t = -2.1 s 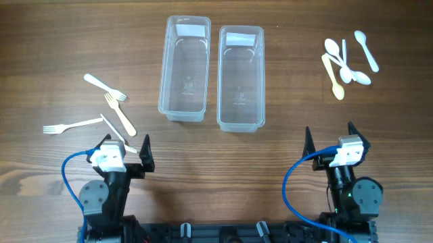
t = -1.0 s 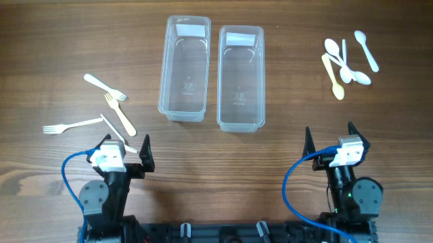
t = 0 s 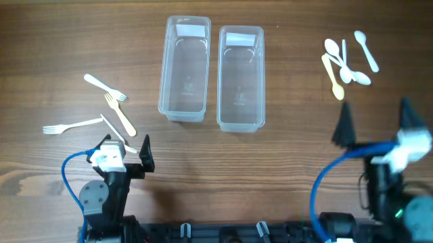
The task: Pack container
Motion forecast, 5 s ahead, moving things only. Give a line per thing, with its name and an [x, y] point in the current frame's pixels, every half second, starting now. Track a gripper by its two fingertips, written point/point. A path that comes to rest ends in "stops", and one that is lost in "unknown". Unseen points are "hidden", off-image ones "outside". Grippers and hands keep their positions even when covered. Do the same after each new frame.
small white plastic spoon: [366, 50] [366, 50] [366, 50] [366, 50] [366, 50] [367, 50] [368, 50] [352, 45] [323, 21] [285, 48] [245, 87]
robot's right gripper: [348, 99]/[403, 95] [367, 20]/[417, 19] [408, 34]/outside [406, 35]/outside [379, 50]/[412, 49] [360, 66]/[385, 65] [370, 66]/[374, 66] [360, 57]/[364, 57] [340, 30]/[344, 29] [261, 58]/[265, 58] [240, 74]/[255, 72]

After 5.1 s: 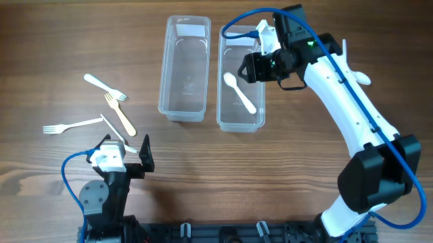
white plastic spoon: hidden hidden [339, 58] [339, 58] [339, 58] [339, 58] [335, 48] [320, 34] [262, 59] [232, 71] [227, 73]
robot's right gripper: [239, 72]/[255, 71] [318, 58]/[351, 62] [343, 45]/[365, 41] [338, 51]/[351, 47] [334, 60]/[343, 57] [337, 60]/[339, 60] [337, 60]/[337, 59] [313, 32]/[314, 32] [247, 57]/[247, 57] [233, 61]/[256, 61] [336, 53]/[356, 58]

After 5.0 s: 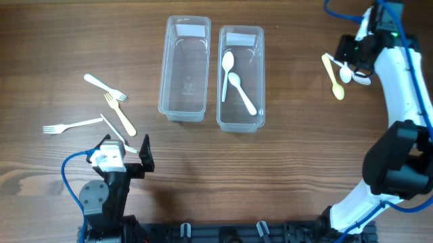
white plastic spoon: [345, 63] [345, 63] [347, 62] [350, 59] [289, 50] [255, 71] [240, 87] [238, 90] stops
robot's right gripper: [340, 50]/[360, 56] [340, 47]/[359, 52] [344, 58]/[347, 59] [351, 51]/[352, 51] [293, 36]/[293, 36] [243, 52]/[243, 52] [247, 59]/[263, 59] [327, 66]/[345, 65] [321, 71]/[337, 70] [323, 69]/[326, 68] [334, 60]/[334, 60]

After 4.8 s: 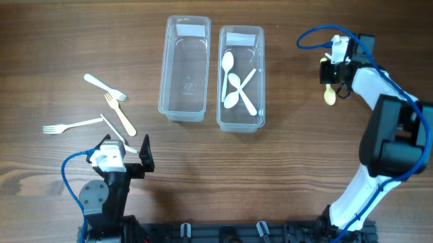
white plastic spoon: [238, 90] [238, 90] [238, 90] [238, 90] [238, 90] [238, 90] [238, 90] [238, 90] [238, 90] [239, 97] [235, 99]
yellow plastic spoon: [327, 82] [328, 83] [328, 83] [330, 88] [332, 89] [332, 90] [334, 83] [307, 73] [244, 65] [252, 87] [252, 87]
robot's right gripper: [325, 71]/[328, 71] [330, 57]/[345, 57] [324, 90]/[334, 91] [329, 92]/[330, 92] [329, 92]/[332, 92] [322, 100]/[334, 104] [325, 101]/[332, 103] [315, 81]/[322, 83] [242, 84]/[249, 84] [236, 79]/[251, 77] [347, 50]/[377, 52]

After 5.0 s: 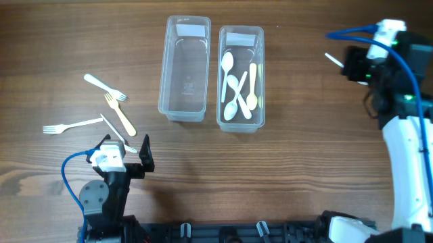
white plastic spoon: [350, 70] [348, 71] [343, 73] [340, 75] [306, 84] [273, 94] [240, 103] stops
robot's left gripper: [111, 135]/[146, 136] [111, 135]/[146, 136] [111, 135]/[146, 136] [111, 135]/[146, 136] [111, 135]/[146, 136] [111, 135]/[146, 136] [111, 135]/[146, 136] [111, 135]/[146, 136] [115, 133]/[151, 135] [92, 133]/[130, 126] [104, 124]/[136, 109]
robot's right gripper: [347, 50]/[377, 52] [349, 64]/[383, 61] [331, 74]/[360, 67] [339, 77]/[342, 77] [334, 56]/[334, 56] [246, 69]/[246, 69] [265, 70]/[286, 72] [319, 71]/[349, 83] stops

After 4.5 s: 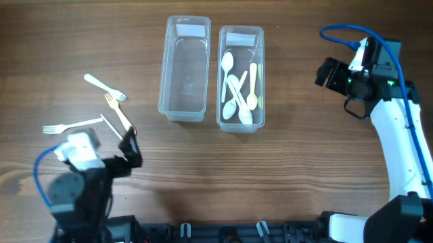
white plastic fork: [118, 134] [118, 134] [118, 134] [118, 134] [118, 134] [118, 134] [118, 134] [120, 133] [125, 137] [131, 103] [155, 91]
white plastic fork: [72, 126] [72, 126] [72, 126] [72, 126] hidden [72, 126] [72, 126] [66, 130] [46, 144] [42, 147] [42, 147]
robot's left gripper: [92, 133]/[130, 126] [104, 124]/[136, 109] [112, 134]/[133, 115] [107, 129]/[114, 119] [105, 129]/[111, 120] [106, 131]/[112, 122] [107, 131]/[113, 122] [111, 130]/[115, 124] [119, 130]/[119, 130] [114, 94]/[114, 93] [182, 56]/[182, 56]

